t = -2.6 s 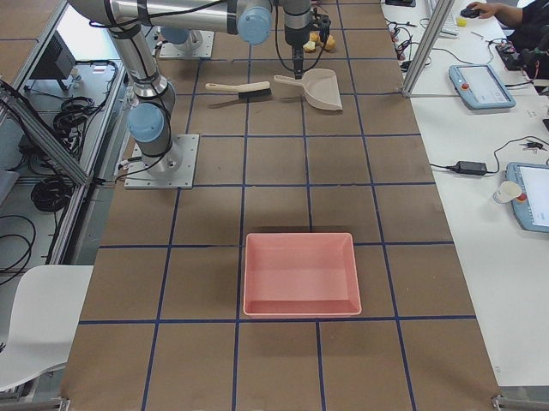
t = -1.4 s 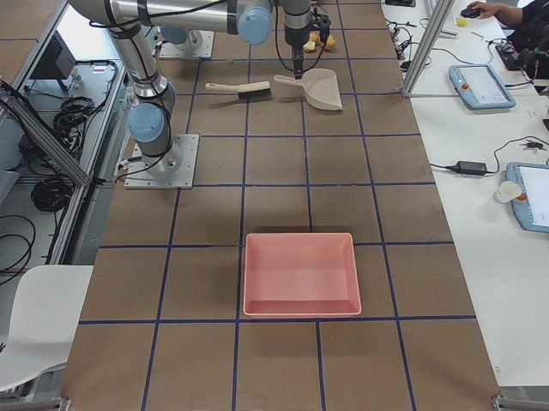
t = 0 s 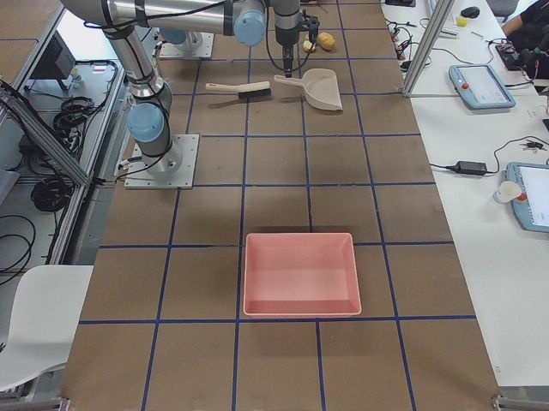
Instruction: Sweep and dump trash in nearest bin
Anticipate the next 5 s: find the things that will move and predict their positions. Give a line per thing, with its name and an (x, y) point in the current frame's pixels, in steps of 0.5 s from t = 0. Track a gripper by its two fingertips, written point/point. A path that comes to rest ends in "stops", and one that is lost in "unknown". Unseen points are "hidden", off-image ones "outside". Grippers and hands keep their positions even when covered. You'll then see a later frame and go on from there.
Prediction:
beige dustpan: (317, 88) (317, 88) (317, 88) (317, 88) (317, 88) (317, 88) (317, 88) (317, 88) (319, 87) (329, 75) (338, 60)
robot's left gripper: outside outside (299, 3)/(298, 13) (307, 38)/(306, 49) (299, 59)/(298, 71) (292, 71)/(290, 83) (285, 76)/(283, 88) (282, 76)/(281, 88) (284, 79)/(283, 89) (289, 78)/(289, 82) (304, 55)/(304, 58)
robot's right gripper: (289, 58)/(289, 76) (274, 55)/(272, 72) (245, 62)/(242, 80) (230, 59)/(226, 76) (233, 64)/(230, 81) (230, 68)/(228, 83) (228, 67)/(227, 82) (225, 74)/(225, 88) (223, 77)/(224, 92) (223, 80)/(224, 95) (226, 81)/(226, 96)

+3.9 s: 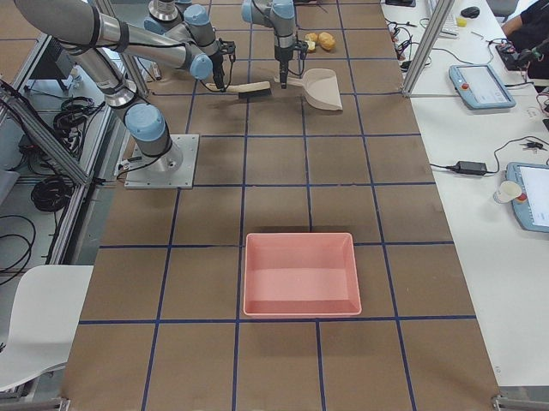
beige hand brush with black bristles: (244, 89) (244, 89) (244, 89) (244, 89) (244, 89) (245, 87) (257, 71) (270, 56) (292, 49) (309, 45) (313, 48)
beige dustpan: (317, 88) (328, 76) (338, 63) (330, 44) (320, 27) (310, 12) (309, 11) (308, 12) (311, 17) (312, 21) (310, 25)
robot's left gripper: (284, 78)/(283, 89) (288, 79)/(287, 84) (303, 58)/(303, 61) (304, 29)/(302, 32) (295, 7)/(291, 10) outside outside outside outside (296, 0)/(291, 1) (295, 2)/(290, 3)
robot's right gripper: (223, 77)/(224, 92) (223, 79)/(224, 94) (226, 81)/(226, 96) (226, 81)/(226, 96) (226, 82)/(226, 95) (226, 86)/(226, 90) (234, 73)/(235, 78) (251, 54)/(252, 58) (279, 47)/(280, 52) (293, 43)/(294, 47) (298, 48)/(298, 52)

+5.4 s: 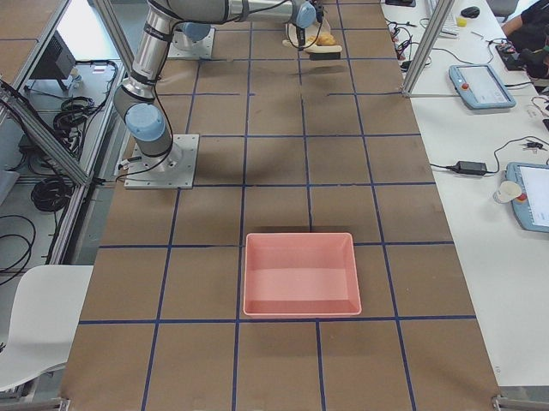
beige hand brush with black bristles: (317, 51) (320, 50) (323, 49) (326, 48) (324, 45) (313, 34) (302, 22) (298, 20) (303, 29) (303, 30) (298, 26)
large orange-brown bread roll: (326, 40) (326, 40) (325, 40) (325, 39) (325, 38) (321, 34) (318, 31) stops
small pale bread piece: (309, 46) (309, 47) (309, 47) (310, 47) (309, 46) (304, 42) (300, 37) (298, 35) stops
robot's right gripper: (301, 47)/(301, 51) (298, 43)/(299, 46) (303, 44)/(304, 47) (308, 47)/(310, 50) (306, 45)/(308, 48) (290, 35)/(291, 38) (282, 21)/(282, 25) (277, 17)/(278, 20) (289, 25)/(290, 28) (286, 35)/(288, 38) (281, 28)/(282, 31)

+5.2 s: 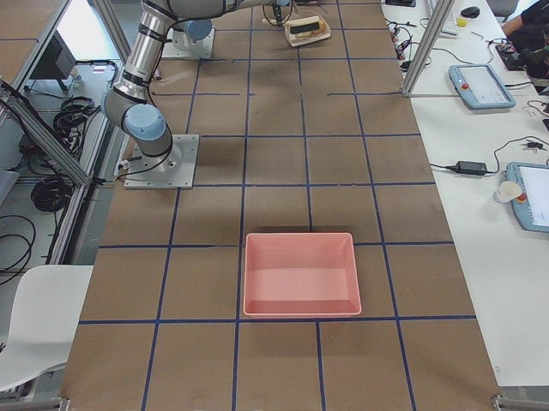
beige hand brush with black bristles: (297, 25) (303, 20) (309, 18) (323, 34) (309, 44) (286, 53) (271, 60) (262, 66) (254, 71) (251, 76) (251, 80)
beige dustpan: (306, 27) (307, 27) (308, 26) (313, 14) hidden hidden hidden hidden hidden hidden hidden
large orange-brown bread roll: (318, 27) (319, 27) (320, 27) (323, 14) hidden hidden hidden hidden hidden hidden hidden
small pale bread piece: (296, 33) (295, 31) (294, 28) (298, 19) hidden hidden hidden hidden hidden hidden hidden
robot's left gripper: (292, 7)/(286, 7) (292, 6)/(286, 7) (292, 6)/(287, 6) (294, 1)/(289, 3) outside outside outside outside outside outside outside
robot's right gripper: (280, 25)/(280, 28) (282, 19)/(283, 23) (291, 19)/(293, 22) (308, 30)/(309, 33) (295, 46)/(296, 49) (267, 51)/(267, 54) (246, 51)/(245, 54) (235, 62)/(235, 65) (231, 68)/(231, 72) (233, 74)/(233, 78) (233, 75)/(232, 79)

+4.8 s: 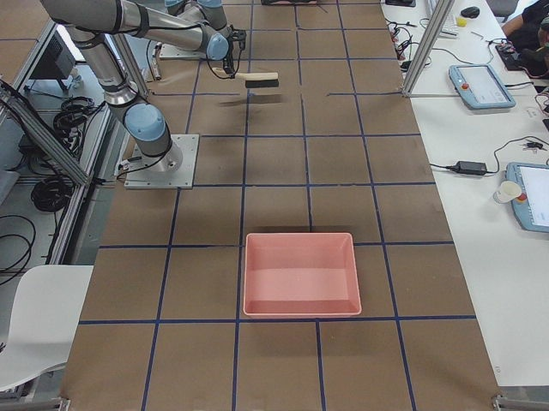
beige hand brush with black bristles: (251, 79) (250, 81) (249, 82) (247, 83) (247, 84) (246, 85) stops
beige dustpan: hidden hidden hidden hidden hidden hidden hidden (342, 3) (343, 13) (345, 29) (346, 45)
robot's left gripper: outside outside outside outside outside outside outside outside outside (314, 12)/(313, 16) (314, 40)/(312, 44)

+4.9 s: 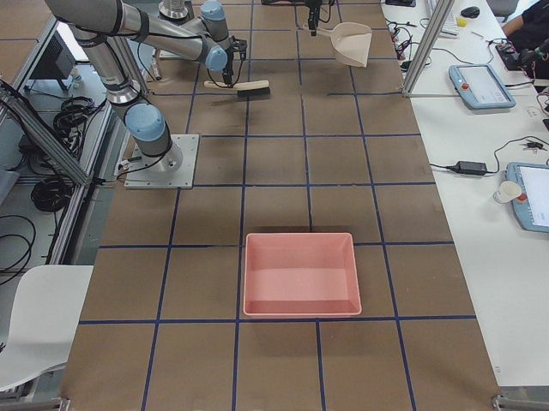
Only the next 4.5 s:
beige dustpan: (347, 42) (344, 58) (342, 75) (339, 87) (337, 89) stops
robot's left gripper: (314, 34)/(313, 38) (315, 57)/(313, 61) (313, 72)/(312, 76) (306, 79)/(305, 84) (303, 80)/(302, 85) (306, 67)/(304, 79) (302, 20)/(300, 32) outside outside outside
robot's right gripper: (232, 76)/(231, 88) (243, 63)/(244, 76) (257, 55)/(257, 70) (270, 48)/(268, 65) (287, 43)/(285, 60) (291, 46)/(289, 62) (292, 55)/(289, 72) (296, 59)/(293, 76) stops

